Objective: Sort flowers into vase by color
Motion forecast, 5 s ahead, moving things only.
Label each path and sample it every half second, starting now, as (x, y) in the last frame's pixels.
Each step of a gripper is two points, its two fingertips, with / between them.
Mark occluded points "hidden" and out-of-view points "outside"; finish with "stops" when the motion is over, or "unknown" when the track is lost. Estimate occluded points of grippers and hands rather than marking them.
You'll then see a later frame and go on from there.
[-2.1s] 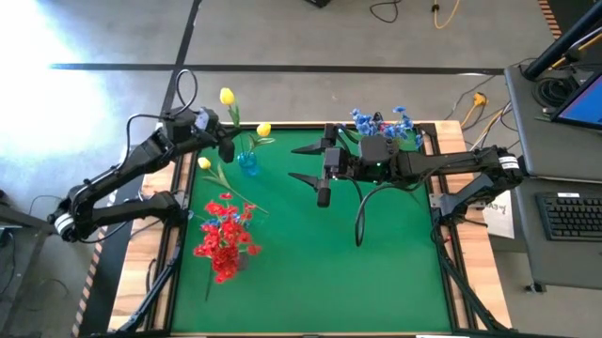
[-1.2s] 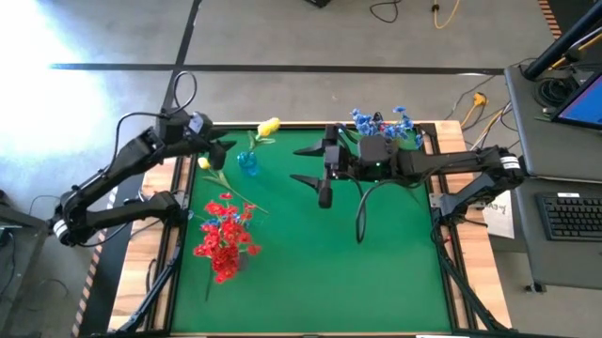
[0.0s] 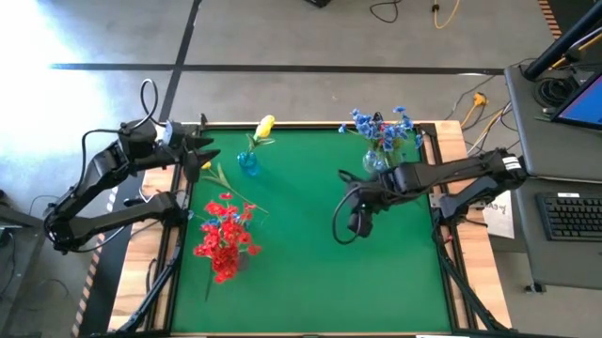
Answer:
robot's right gripper: (353, 216)/(359, 202) (382, 232)/(391, 220) (405, 213)/(417, 205) (402, 201)/(415, 195) (399, 195)/(411, 189) (402, 191)/(413, 184) (402, 192)/(411, 186) (405, 190)/(411, 185) (407, 190)/(409, 188) (409, 191)/(409, 191) (412, 196)/(412, 196)

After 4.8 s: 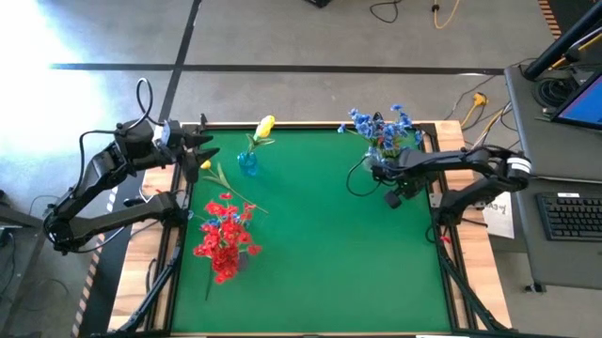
red flower bunch: (395, 156) (398, 166) (393, 187) (380, 210) (371, 220) (363, 219) (351, 219) (340, 219) (331, 218) (320, 215) (299, 198)
robot's left gripper: (214, 138)/(219, 149) (214, 139)/(219, 149) (214, 139)/(219, 149) (214, 139)/(219, 149) (210, 132)/(213, 144) (222, 158)/(218, 173) (223, 159)/(221, 172) (224, 160)/(221, 173) (224, 160)/(222, 174) (229, 161)/(227, 175) (230, 161)/(229, 175)
robot's right gripper: (413, 193)/(413, 193) (408, 201)/(408, 201) (408, 221)/(408, 221) (389, 252)/(389, 251) (371, 235)/(381, 230) (369, 235)/(377, 231) (361, 234)/(361, 233) (353, 234)/(353, 234) (351, 233)/(351, 233) (333, 233)/(334, 232) (308, 212)/(308, 212)

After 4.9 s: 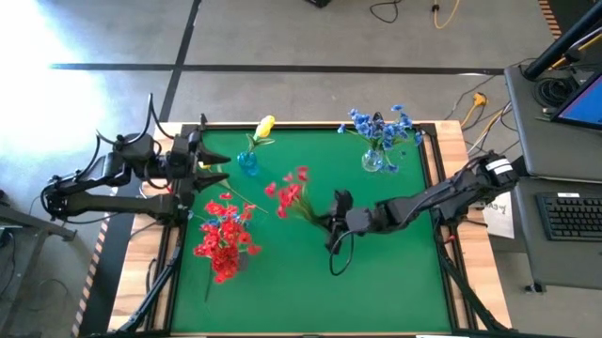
red flower bunch: (301, 203) (293, 177) (303, 192) (304, 200) (315, 203) (316, 206) (310, 207) (307, 207) (288, 216) (273, 224) (268, 229)
robot's left gripper: (231, 162)/(229, 175) (233, 162)/(232, 176) (233, 161)/(231, 176) (234, 165)/(231, 179) (216, 207)/(207, 222) (205, 244)/(194, 260) (199, 253)/(189, 267) (184, 257)/(173, 269) (191, 249)/(184, 262) (205, 263)/(201, 274) (215, 255)/(213, 265)
robot's right gripper: (313, 220)/(314, 219) (298, 200)/(298, 199) (298, 215)/(298, 214) (294, 222)/(294, 222) (309, 222)/(309, 221) (309, 225)/(309, 225) (298, 230)/(298, 229) (296, 227)/(296, 227) (271, 234)/(271, 233) (258, 244)/(258, 244) (255, 245)/(255, 244)

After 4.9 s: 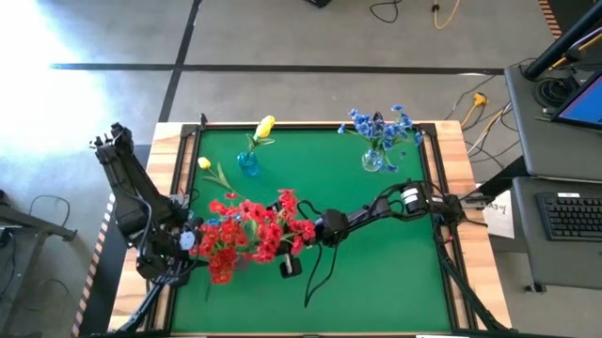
red flower bunch: (270, 228) (259, 232) (245, 234) (235, 233) (234, 232) (230, 233) (223, 235) (224, 240) (226, 245) (228, 250) (231, 250)
robot's right gripper: (256, 244)/(256, 243) (247, 244)/(247, 244) (238, 249)/(238, 248) (233, 252)/(233, 251) (233, 248)/(233, 247) (228, 247)/(228, 247) (226, 250)/(226, 249) (226, 251)/(226, 250) (226, 250)/(226, 249) (228, 257)/(227, 244) (229, 259)/(228, 248)

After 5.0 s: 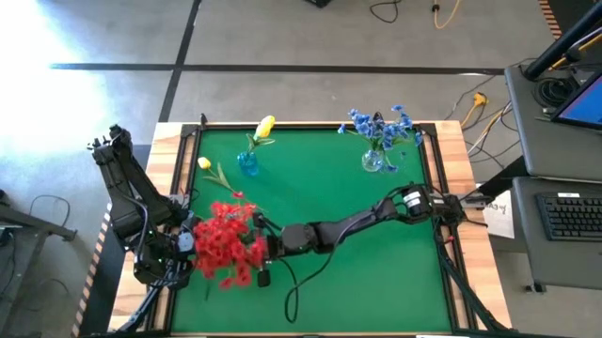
red flower bunch: (231, 250) (230, 247) (229, 245) (232, 250) (235, 258) (239, 266) (238, 260) (238, 252) stops

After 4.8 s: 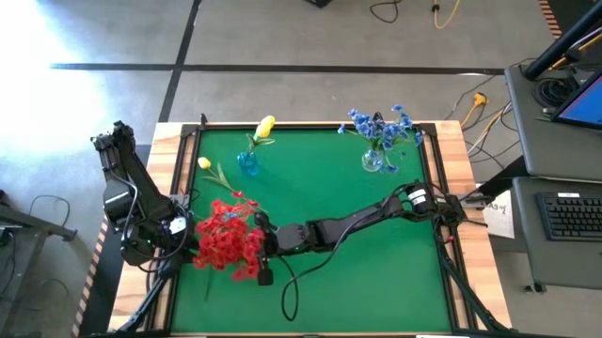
robot's left gripper: (204, 253)/(203, 261) (203, 251)/(201, 259) (203, 246)/(202, 253) (195, 234)/(197, 241) (195, 236)/(199, 241) (198, 241)/(204, 245) (198, 241)/(209, 248) (200, 244)/(211, 250) (204, 253)/(216, 259) stops
robot's right gripper: (233, 258)/(233, 247) (237, 261)/(236, 244) (245, 262)/(244, 244) (254, 263)/(254, 245) (258, 264)/(258, 246) (263, 266)/(263, 248) stops

